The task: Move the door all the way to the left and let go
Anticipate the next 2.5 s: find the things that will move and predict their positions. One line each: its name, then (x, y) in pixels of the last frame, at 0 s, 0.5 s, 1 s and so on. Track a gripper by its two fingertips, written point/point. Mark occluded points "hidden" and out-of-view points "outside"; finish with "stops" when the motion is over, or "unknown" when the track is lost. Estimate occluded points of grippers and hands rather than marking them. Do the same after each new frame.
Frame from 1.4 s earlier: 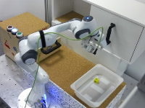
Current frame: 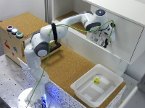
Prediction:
gripper: (109, 41)/(102, 37) (109, 41)/(102, 37) (110, 39)/(103, 35) (111, 39)/(103, 35) (111, 38)/(104, 34) (110, 38)/(105, 35)

